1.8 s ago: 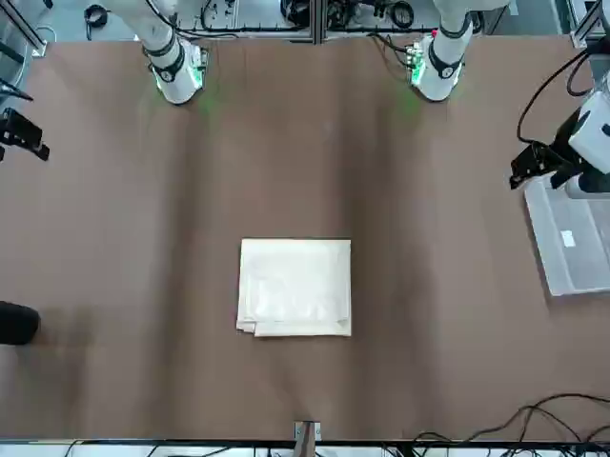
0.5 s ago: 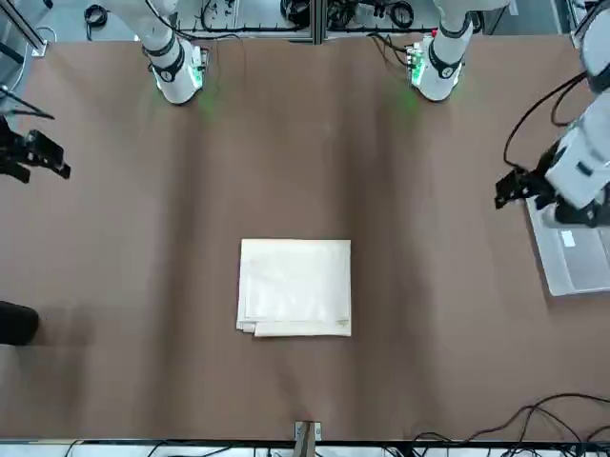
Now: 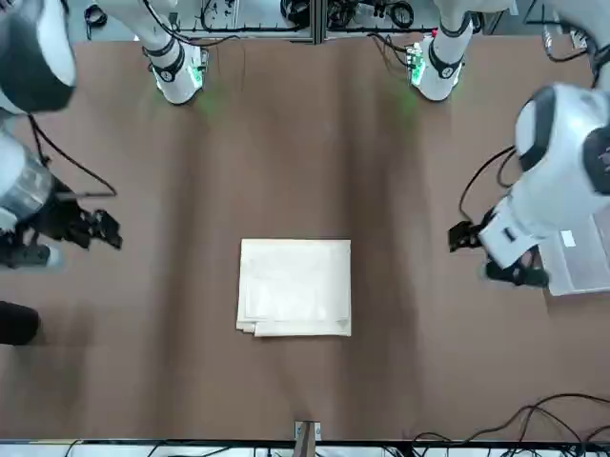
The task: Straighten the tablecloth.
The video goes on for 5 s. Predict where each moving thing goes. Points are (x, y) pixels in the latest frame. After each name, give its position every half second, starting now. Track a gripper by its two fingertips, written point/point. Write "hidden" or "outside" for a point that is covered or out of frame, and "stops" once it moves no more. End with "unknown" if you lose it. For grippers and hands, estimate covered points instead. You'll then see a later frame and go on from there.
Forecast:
left gripper: (121, 241)/(118, 248) (163, 278)/(159, 291) (207, 309)/(201, 326) (245, 311)/(239, 328) (249, 312)/(243, 328) (254, 312)/(248, 328) (254, 314)/(248, 328) (254, 316)/(248, 328) stops
right gripper: (450, 243)/(452, 251) (405, 264)/(406, 274) (364, 284)/(365, 294) (341, 295)/(345, 306) (329, 298)/(333, 310) (326, 301)/(330, 312) (329, 304)/(333, 313) (329, 303)/(333, 311) (330, 303)/(333, 310) (326, 298)/(330, 304) (317, 286)/(321, 292)

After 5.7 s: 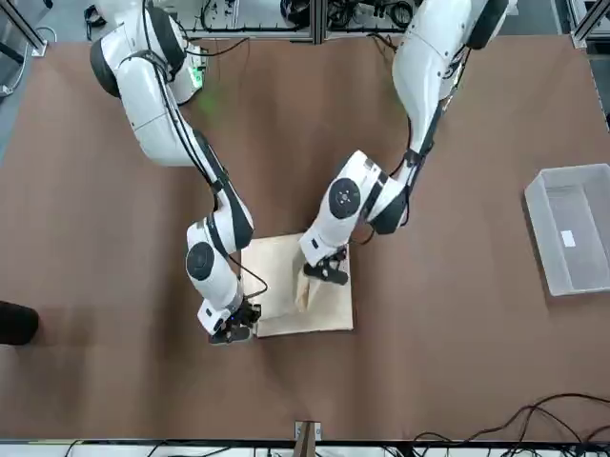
white tablecloth: (296, 285) (297, 281) (296, 270) (293, 251) (292, 246) stops
left gripper: (257, 319)/(254, 328) (257, 319)/(254, 328) (257, 319)/(254, 328) (257, 319)/(254, 328) (257, 319)/(254, 329) (251, 314)/(248, 329) (234, 295)/(233, 308) (232, 274)/(231, 286) (242, 267)/(240, 277) (251, 259)/(248, 267) (256, 255)/(254, 261)
right gripper: (305, 269)/(309, 274) (294, 240)/(298, 245) (287, 217)/(290, 222) (284, 199)/(287, 204) (282, 194)/(288, 199) (301, 202)/(307, 210) (364, 229)/(368, 239) (422, 217)/(427, 227) (456, 202)/(460, 212) (490, 187)/(494, 197) (508, 173)/(511, 182)

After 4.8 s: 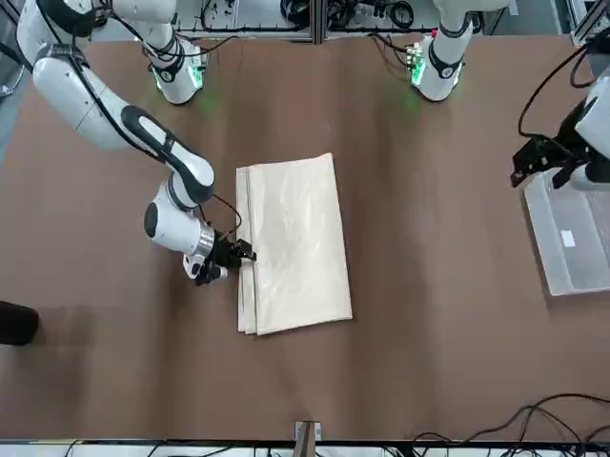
white tablecloth: (292, 246) (292, 245) (290, 247) (268, 252) (229, 255) (196, 257) (184, 255) (179, 253) stops
left gripper: (256, 255)/(253, 262) (258, 255)/(256, 260) (256, 258)/(254, 262) (234, 262)/(233, 266) (196, 259)/(194, 263) (163, 256)/(161, 261) (151, 256)/(149, 261) (145, 255)/(142, 260) (139, 252)/(131, 264) (133, 249)/(120, 268) (141, 249)/(129, 266)
right gripper: (511, 178)/(514, 188) (504, 170)/(506, 179) (499, 172)/(501, 181) (499, 174)/(500, 183) (496, 174)/(498, 184) stops

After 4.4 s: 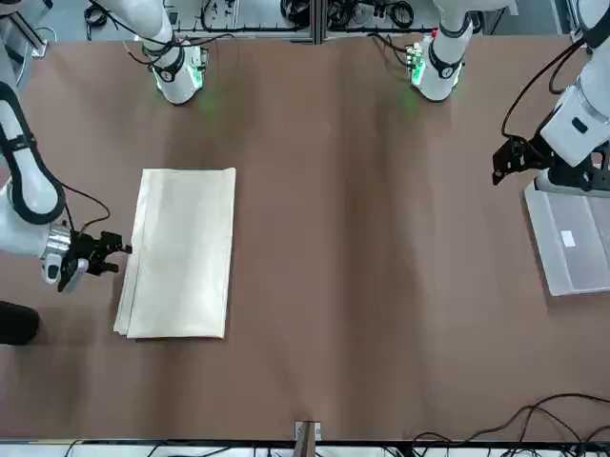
white tablecloth: (179, 253) (179, 253) (179, 253) (179, 253) (179, 253) (179, 253) (180, 253) (182, 253) (188, 254) (213, 257) (233, 259)
left gripper: (132, 249)/(118, 268) (139, 249)/(127, 266) (147, 249)/(136, 264) (150, 252)/(140, 262) (152, 255)/(149, 260) (152, 256)/(150, 261) (179, 256)/(177, 261) (214, 255)/(212, 260) (252, 254)/(250, 259) (304, 248)/(302, 256) (333, 243)/(331, 254)

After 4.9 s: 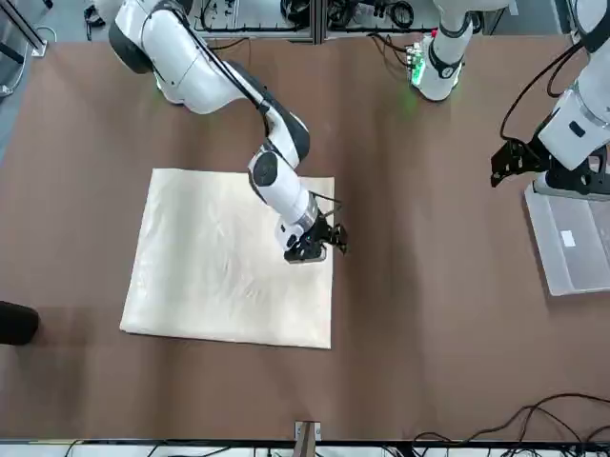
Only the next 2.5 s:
left gripper: (346, 243)/(344, 253) (279, 246)/(277, 256) (212, 248)/(210, 259) (145, 251)/(143, 262) (100, 213)/(97, 223) (55, 175)/(51, 184)

